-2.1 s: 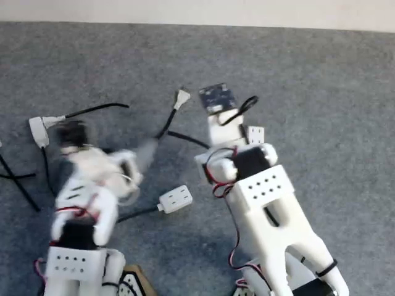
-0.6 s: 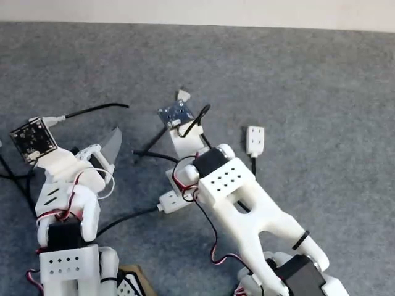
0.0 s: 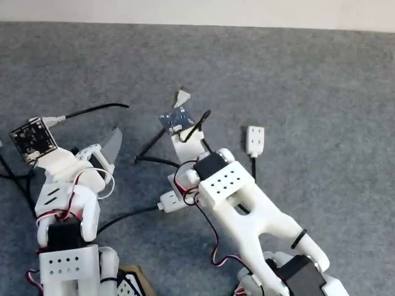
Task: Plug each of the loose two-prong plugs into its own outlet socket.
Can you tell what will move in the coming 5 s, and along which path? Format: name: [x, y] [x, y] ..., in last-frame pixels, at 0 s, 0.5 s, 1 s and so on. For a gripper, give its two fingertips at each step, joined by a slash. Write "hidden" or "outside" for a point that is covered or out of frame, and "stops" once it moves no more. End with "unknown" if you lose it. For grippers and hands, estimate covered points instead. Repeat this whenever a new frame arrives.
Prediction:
white two-prong plug with black cord: [170, 163] [165, 155] [166, 163] [166, 171] [167, 177] hidden hidden [217, 225] [143, 140] [108, 130] [106, 128]
white outlet socket with black cord: [153, 209] [152, 207] [155, 209] [158, 211] [159, 213] [159, 213] [159, 210] [158, 205] [77, 157] hidden [56, 157]
left gripper: [74, 149]/[118, 127] [74, 149]/[118, 127] [85, 150]/[129, 134] [95, 151]/[140, 141] [127, 160]/[167, 170] [160, 181]/[187, 213] [168, 188]/[186, 218] [173, 188]/[182, 204] [82, 131]/[98, 132] [51, 133]/[68, 133] [39, 115]/[57, 114]
right gripper: [186, 188]/[195, 184] [183, 189]/[191, 184] [215, 165]/[235, 164] [248, 142]/[279, 145] [269, 149]/[300, 152] [262, 181]/[282, 181] [256, 188]/[273, 187] stops

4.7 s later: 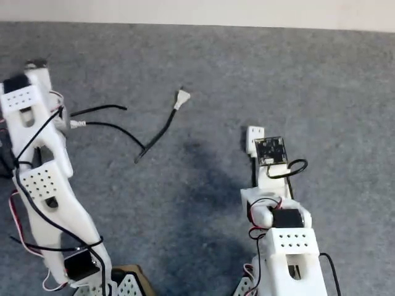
white outlet socket with black cord: [255, 165] [255, 165] [255, 165] [255, 165] [243, 176] [232, 186] [222, 194] hidden [194, 216] stops
left gripper: [47, 131]/[68, 129] [34, 105]/[49, 104] [111, 86]/[120, 86] [159, 102]/[168, 103] [109, 104]/[118, 104] [59, 106]/[68, 104] [18, 109]/[27, 105] [18, 109]/[27, 106] [24, 106]/[33, 103] [56, 101]/[65, 99] [105, 98]/[115, 97]
right gripper: [256, 188]/[273, 187] [256, 188]/[273, 187] [278, 174]/[299, 176] [272, 166]/[295, 166] [246, 166]/[267, 164] [221, 166]/[239, 161] [192, 178]/[207, 169] [169, 206]/[179, 191] [164, 210]/[175, 193] [190, 195]/[208, 180] [228, 178]/[251, 169]

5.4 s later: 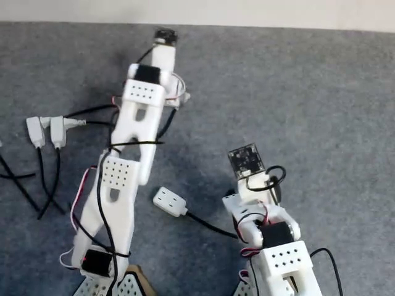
white two-prong plug with black cord: [167, 123] hidden hidden hidden hidden [216, 212] stops
left gripper: [157, 103]/[169, 105] [173, 102]/[188, 107] [166, 111]/[174, 113] [183, 152]/[190, 156] [219, 184]/[224, 189] [225, 165]/[235, 174] [149, 139]/[158, 140] [96, 136]/[102, 132] [70, 143]/[77, 139] [48, 147]/[54, 142] [48, 147]/[54, 142]
right gripper: [230, 192]/[254, 185] [230, 192]/[254, 185] [255, 185]/[279, 183] [291, 187]/[314, 190] [301, 194]/[323, 198] [297, 194]/[319, 197] [275, 188]/[298, 189] [243, 183]/[263, 188] [227, 186]/[245, 194] [227, 187]/[243, 196] [229, 184]/[244, 195]

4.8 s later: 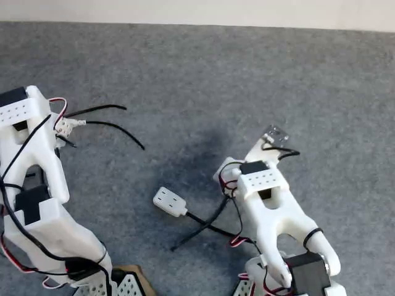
white two-prong plug with black cord: [216, 212] [216, 212] [216, 212] [215, 211] [214, 207] [219, 204] [220, 203] [221, 203] [223, 204] [236, 198] [237, 172]
left gripper: [48, 147]/[54, 142] [48, 147]/[54, 142] [49, 148]/[55, 144] [49, 149]/[56, 145] [49, 149]/[56, 145] [49, 149]/[56, 145] [49, 149]/[56, 145] [49, 149]/[56, 145] [49, 149]/[56, 145] [54, 148]/[60, 144] [65, 142]/[87, 137]
right gripper: [230, 184]/[244, 195] [229, 184]/[243, 195] [229, 186]/[242, 195] [228, 186]/[240, 194] [229, 184]/[237, 190] [235, 182]/[243, 189] [236, 182]/[244, 189] [236, 182]/[244, 189] [238, 184]/[246, 190] [238, 182]/[246, 180] [229, 158]/[236, 151]

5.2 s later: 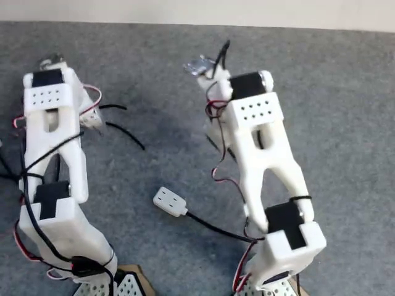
white two-prong plug with black cord: [233, 157] [185, 176] hidden hidden hidden hidden [206, 216] [206, 215] [204, 213] [195, 207] [193, 208]
left gripper: [71, 139]/[104, 133] [59, 102]/[108, 89] [83, 139]/[132, 127] [108, 176]/[156, 165] [115, 180]/[164, 173] [119, 182]/[170, 177] [119, 181]/[171, 177] [115, 181]/[166, 173] [107, 180]/[156, 167] [96, 177]/[143, 155] [96, 177]/[143, 155]
right gripper: [223, 143]/[231, 136] [165, 155]/[172, 147] [176, 180]/[183, 172] [187, 205]/[194, 197] [180, 199]/[186, 191] [176, 194]/[183, 186] [177, 190]/[184, 182] [178, 188]/[185, 180] [177, 188]/[184, 179] [169, 191]/[175, 182] [168, 193]/[173, 185]

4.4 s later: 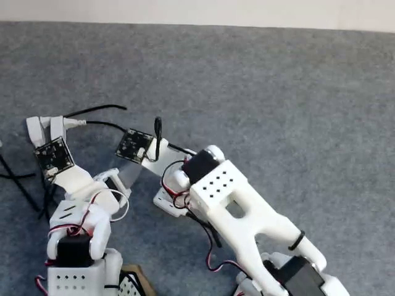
white outlet socket with black cord: [194, 216] [194, 216] [194, 216] [195, 217] [202, 218] [209, 220] stops
white two-prong plug with black cord: [195, 207] [194, 208] [192, 210] [191, 211] hidden hidden hidden hidden [170, 137] [170, 137] [184, 129]
right gripper: [170, 191]/[175, 182] [168, 193]/[173, 184] [166, 195]/[171, 186] [166, 197]/[171, 188] [172, 198]/[177, 189] [178, 199]/[183, 191] [210, 165]/[218, 159] [215, 149]/[228, 143] [206, 149]/[225, 143] [191, 147]/[207, 150] [198, 150]/[207, 153]

